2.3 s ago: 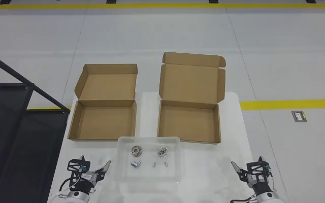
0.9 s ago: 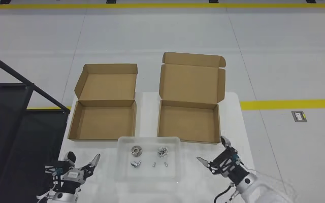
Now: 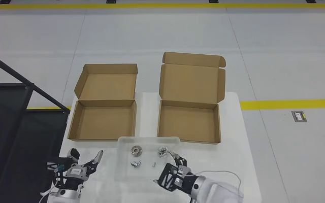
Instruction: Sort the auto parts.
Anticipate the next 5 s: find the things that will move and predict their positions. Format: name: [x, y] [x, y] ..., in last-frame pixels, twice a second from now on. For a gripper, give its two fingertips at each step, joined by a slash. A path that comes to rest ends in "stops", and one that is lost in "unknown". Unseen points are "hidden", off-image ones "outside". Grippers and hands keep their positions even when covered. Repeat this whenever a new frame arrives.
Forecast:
round silver perforated part: [163, 152] hidden hidden hidden hidden [164, 144] [167, 124] [170, 109] [172, 111] [176, 117] [178, 118]
robot's left gripper: [72, 150]/[104, 152] [63, 153]/[95, 153] stops
robot's right gripper: [154, 184]/[171, 150] [147, 174]/[163, 146] [148, 170]/[164, 144] [151, 169]/[168, 143] [152, 167]/[168, 143] [155, 157]/[161, 147] [158, 136]/[166, 124] [164, 109]/[172, 102] [166, 112]/[174, 105] [171, 120]/[179, 114] [169, 123]/[186, 110]

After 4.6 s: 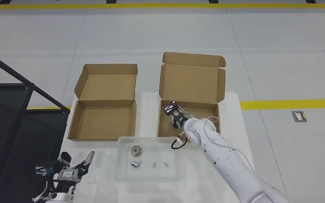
robot's right gripper: [172, 120]/[180, 114] [168, 123]/[188, 108] [158, 136]/[179, 114] [153, 151]/[174, 125] [148, 173]/[162, 143] [154, 169]/[164, 154] [161, 168]/[170, 159] [162, 167]/[169, 160] [162, 167]/[167, 162] [162, 160]/[162, 160] [179, 127]/[180, 127]

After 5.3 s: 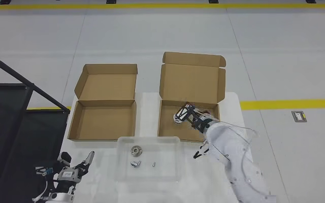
robot's right gripper: [193, 114]/[193, 114] [202, 105]/[202, 105] [202, 106]/[202, 106] [198, 116]/[198, 116] [196, 118]/[196, 117] [197, 120]/[199, 118] [195, 122]/[201, 117] [188, 118]/[193, 111] [174, 126]/[176, 115] [159, 143]/[159, 124] [159, 159]/[154, 127]

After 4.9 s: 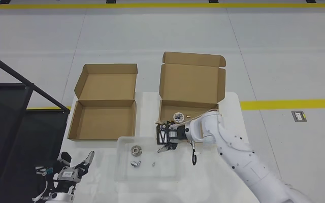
robot's right gripper: [159, 154]/[158, 121] [157, 170]/[144, 142] [160, 173]/[144, 147] [157, 171]/[147, 156] [155, 170]/[147, 158] [155, 169]/[149, 158] [154, 165]/[150, 158] [153, 163]/[151, 160] [147, 153]/[147, 152] [147, 135]/[147, 135] [160, 134]/[160, 133]

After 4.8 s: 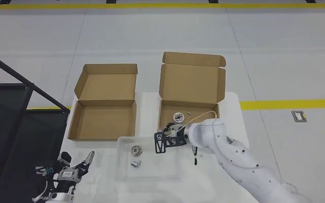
robot's left gripper: [63, 153]/[95, 153] [63, 153]/[95, 153] [63, 153]/[95, 153] [63, 153]/[95, 153] [63, 153]/[95, 153] [63, 153]/[95, 153] [63, 153]/[95, 153] [63, 153]/[95, 153] [82, 141]/[111, 155] [102, 143]/[124, 169] [103, 140]/[125, 167]
robot's right gripper: [159, 133]/[159, 133] [163, 129]/[163, 129] [190, 124]/[191, 124] [198, 121]/[198, 121] [196, 123]/[198, 119] [192, 119]/[196, 114] [184, 120]/[188, 111] [181, 142]/[191, 110] [176, 157]/[183, 118] [175, 160]/[182, 120] [175, 160]/[182, 120]

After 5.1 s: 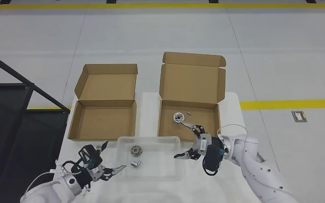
robot's left gripper: [105, 140]/[126, 169] [121, 138]/[130, 172] [123, 139]/[131, 174] [135, 140]/[136, 174] [140, 144]/[138, 178] [136, 143]/[137, 172] [135, 142]/[138, 165] [134, 142]/[138, 161] [136, 144]/[138, 157] [137, 147]/[139, 156] [139, 150]/[139, 155]

